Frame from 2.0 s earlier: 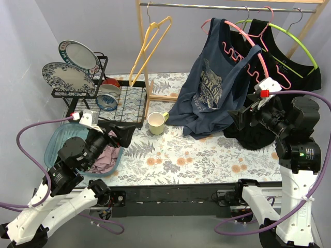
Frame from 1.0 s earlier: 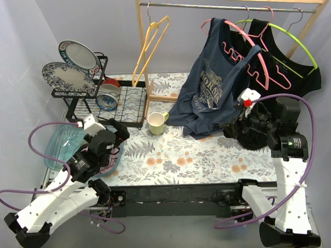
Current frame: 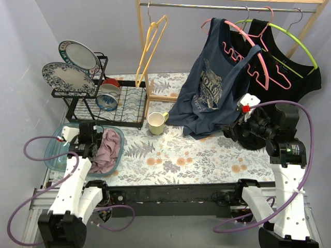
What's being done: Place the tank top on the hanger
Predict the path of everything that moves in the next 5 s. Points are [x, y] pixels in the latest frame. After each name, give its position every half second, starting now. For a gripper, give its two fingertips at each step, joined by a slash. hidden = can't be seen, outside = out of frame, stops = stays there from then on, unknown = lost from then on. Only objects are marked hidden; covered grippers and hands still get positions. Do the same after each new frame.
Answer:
pink tank top: [103, 151] [77, 103] [126, 100] [158, 130] [182, 155] [191, 166] [191, 166] [191, 167] [192, 166] [198, 161] [200, 160]
robot's left gripper: [97, 138]/[97, 137] [62, 84]/[62, 83] [107, 66]/[107, 66] [158, 108]/[158, 108] [189, 145]/[189, 145] [169, 137]/[182, 142] [156, 172]/[167, 177] [152, 169]/[164, 171] [159, 168]/[170, 171] [169, 170]/[180, 171] [181, 177]/[189, 177]
robot's right gripper: [222, 125]/[235, 109] [224, 122]/[238, 106] [225, 121]/[241, 105] [227, 120]/[243, 104] [224, 124]/[238, 108] [208, 146]/[212, 127] [196, 181]/[190, 163] [191, 180]/[188, 172] [198, 145]/[198, 145] [213, 137]/[213, 137] [211, 137]/[211, 137]

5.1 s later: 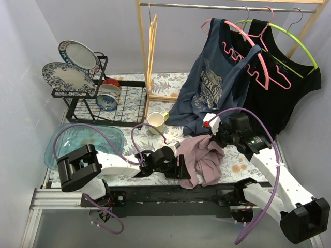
pink tank top: [200, 160] [200, 160] [203, 142] [192, 134] [176, 166] [174, 168] [173, 168] [173, 166] [173, 158] [175, 160] [176, 162]
robot's left gripper: [182, 177]/[190, 177] [189, 175]/[190, 175] [182, 125]/[183, 125] [181, 109]/[182, 110] [170, 155]/[171, 156] [154, 154]/[155, 154] [145, 156]/[145, 156] [143, 155]/[144, 155] [151, 137]/[151, 137] [157, 166]/[158, 166] [153, 182]/[160, 181]
robot's right gripper: [211, 137]/[211, 137] [211, 138]/[211, 138] [216, 119]/[217, 118] [223, 98]/[225, 93] [207, 134]/[212, 122] [197, 187]/[188, 171] [192, 202]/[181, 193] [186, 197]/[183, 194] [188, 130]/[188, 130] [210, 159]/[210, 159] [212, 167]/[210, 160]

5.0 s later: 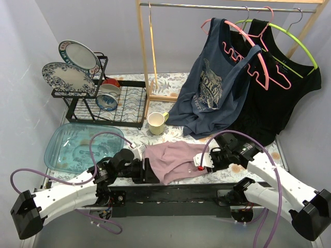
yellow hanger: [153, 48] [153, 48] [153, 48] [154, 48] [153, 47] [154, 45] [153, 43] [156, 59] [181, 104] [189, 125] [181, 122]
robot's left gripper: [154, 182]/[159, 181] [150, 152]/[161, 156] [147, 74]/[167, 70] [149, 56]/[163, 52] [152, 54]/[154, 54] [151, 55]/[153, 55] [149, 51]/[150, 51] [147, 69]/[149, 69] [170, 110]/[171, 111] [174, 128]/[175, 129] [167, 127]/[168, 128]
robot's right gripper: [212, 167]/[210, 162] [195, 140]/[196, 130] [194, 126]/[201, 109] [196, 127]/[203, 111] [198, 127]/[205, 110] [200, 126]/[207, 110] [200, 126]/[207, 110] [200, 126]/[207, 109] [203, 102]/[210, 80] [204, 121]/[206, 99] [204, 111]/[213, 90]

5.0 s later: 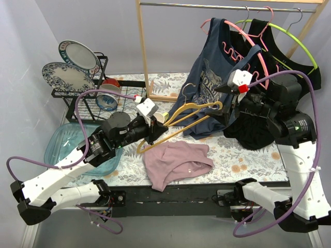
yellow hanger: [181, 122] [172, 106] [175, 105] [173, 107] [163, 116] [158, 126] [156, 132] [157, 140] [159, 148] [142, 143] [158, 160]
robot's left gripper: [167, 127]/[168, 128] [164, 112]/[166, 113] [173, 112]/[174, 112] [173, 108]/[175, 108] [151, 123]/[153, 124] [146, 134]/[147, 135] [144, 137]/[145, 138] [140, 147]/[140, 148] [143, 159]/[144, 160] [125, 152]/[126, 152] [145, 163]/[146, 164]
robot's right gripper: [204, 111]/[213, 90] [177, 102]/[188, 93] [168, 92]/[186, 88] [170, 93]/[188, 88] [205, 134]/[213, 115] [209, 168]/[209, 154] [207, 164]/[208, 154] [206, 156]/[206, 156] [205, 142]/[205, 142] [205, 142]/[205, 142] [205, 134]/[205, 134]

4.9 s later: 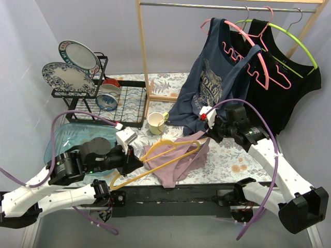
pink tank top: [177, 159] [178, 159] [184, 156] [184, 153] [185, 153] [185, 153] [185, 154] [185, 156] [186, 157] [191, 152] [190, 151]
yellow hanger: [157, 160] [167, 158] [174, 151] [170, 146] [175, 145] [177, 144] [180, 146] [186, 147] [190, 147] [205, 128] [204, 126]
robot's left gripper: [143, 163]/[144, 164] [154, 160]/[155, 161] [162, 155]/[163, 156] [156, 149]/[157, 150] [164, 149]/[165, 150] [165, 147]/[166, 148] [166, 148]/[167, 150] [171, 149]/[172, 150] [168, 146]/[173, 152] [160, 147]/[171, 158] [183, 174]/[194, 180]
robot's right gripper: [205, 133]/[205, 133] [204, 135]/[204, 135] [203, 130]/[203, 130] [207, 128]/[207, 128] [200, 124]/[200, 124] [200, 132]/[201, 130] [205, 137]/[204, 120] [195, 142]/[191, 129] [195, 140]/[195, 140] [208, 126]/[208, 126] [206, 124]/[206, 124]

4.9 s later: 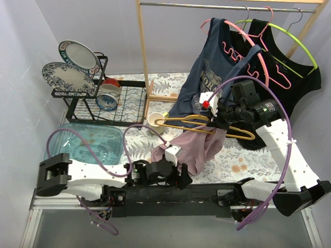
pink tank top: [190, 151] [190, 151] [190, 151] [188, 152] [184, 154] [183, 153] [185, 154] [187, 154] [187, 152] stops
yellow hanger: [204, 126] [203, 126] [203, 126] [203, 132] [201, 137] [202, 136] [202, 140] [201, 141] [200, 135] [199, 129] [198, 129]
robot's left gripper: [179, 172]/[192, 179] [194, 171]/[203, 174] [197, 168]/[199, 168] [165, 150]/[166, 150] [145, 145]/[145, 145] [141, 144]/[142, 143] [144, 143]/[144, 142] [164, 141]/[165, 141] [155, 125]/[163, 130] [152, 112]/[162, 129] [178, 119]/[182, 136]
robot's right gripper: [206, 124]/[207, 124] [206, 124]/[206, 124] [206, 125]/[206, 125] [211, 129]/[211, 129] [207, 135]/[207, 135] [209, 135]/[209, 135] [209, 139]/[209, 139] [206, 139]/[206, 139] [206, 134]/[206, 133] [206, 127]/[206, 126] [204, 128]/[204, 128]

